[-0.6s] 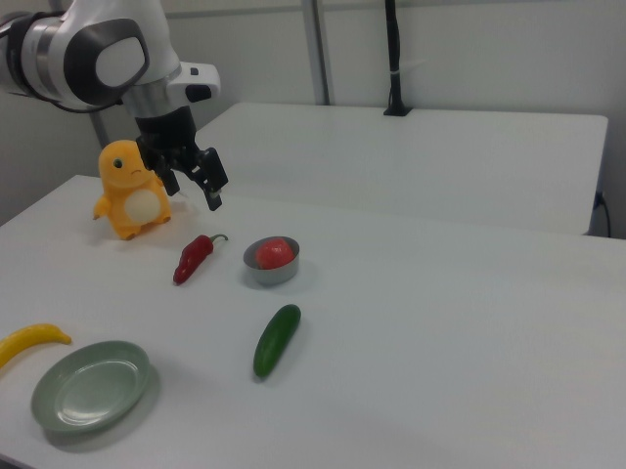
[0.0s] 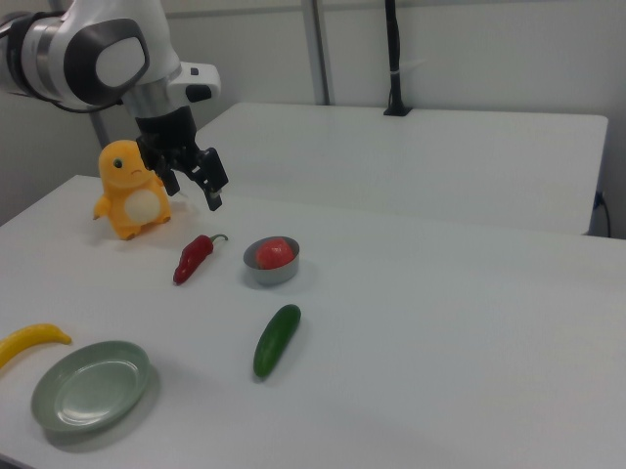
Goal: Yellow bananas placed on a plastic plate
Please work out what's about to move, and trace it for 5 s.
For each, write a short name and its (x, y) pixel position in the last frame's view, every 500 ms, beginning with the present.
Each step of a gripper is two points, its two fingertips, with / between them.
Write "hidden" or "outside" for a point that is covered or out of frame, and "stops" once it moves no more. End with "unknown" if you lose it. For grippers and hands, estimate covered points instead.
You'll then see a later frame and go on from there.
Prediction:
yellow banana: (22, 343) (22, 343) (22, 343) (22, 343) (22, 343) (22, 343) (22, 343) (22, 343) (21, 343) (25, 336) (35, 319)
gripper: (217, 209)/(178, 196) (217, 209)/(178, 196) (211, 214)/(173, 198) (154, 217)/(118, 199) (81, 247)/(41, 232) (32, 281)/outside (19, 316)/outside (27, 342)/(2, 322) (36, 348)/(12, 330) (31, 351)/(17, 342) (37, 331)/(28, 326)

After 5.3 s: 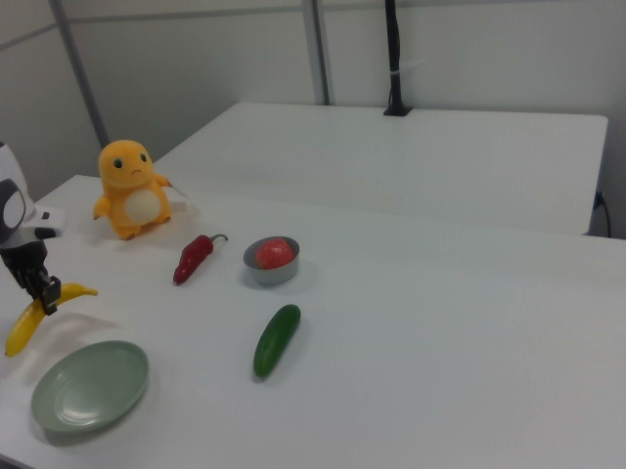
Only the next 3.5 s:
yellow banana: (41, 310) (48, 324) (55, 338) (62, 353) (69, 362) (76, 371) (80, 376) (80, 376)
gripper: (53, 313)/(45, 308) (50, 316)/(41, 312) (75, 337)/(67, 332) (77, 355)/(68, 350) (87, 358)/(64, 344) (115, 321)/(87, 307) (174, 244)/(144, 228) (200, 221)/(170, 204)

